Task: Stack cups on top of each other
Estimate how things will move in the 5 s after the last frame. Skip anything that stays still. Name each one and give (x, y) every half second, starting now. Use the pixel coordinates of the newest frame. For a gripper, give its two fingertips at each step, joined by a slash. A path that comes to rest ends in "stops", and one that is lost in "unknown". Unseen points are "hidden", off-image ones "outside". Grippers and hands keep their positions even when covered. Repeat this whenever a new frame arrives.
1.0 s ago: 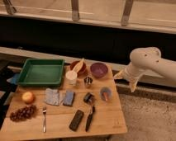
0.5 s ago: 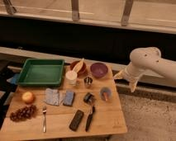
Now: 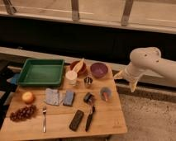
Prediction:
robot's right gripper: (117, 79)/(134, 91) (117, 79)/(134, 91) (117, 79)/(134, 91) (111, 78)/(130, 88) (91, 76)/(110, 82) (91, 76)/(110, 81) (85, 71)/(103, 75) (84, 70)/(102, 74) (85, 72)/(101, 77) (87, 75)/(102, 81) (88, 76)/(103, 84)

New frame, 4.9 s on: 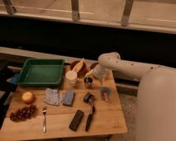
small metal cup: (88, 82) (88, 82) (88, 82) (88, 82) (90, 81) (87, 79) (83, 72) (77, 71) (70, 71) (70, 72) (70, 73)
robot's right gripper: (88, 76)/(103, 84) (89, 76)/(103, 84) (89, 77)/(103, 85) (91, 79)/(102, 85) (94, 81)/(98, 83) (93, 79)/(94, 80) (90, 71)/(91, 72) (81, 68)/(82, 69) (78, 70)/(79, 70) (74, 71)/(81, 73) (70, 70)/(85, 73)

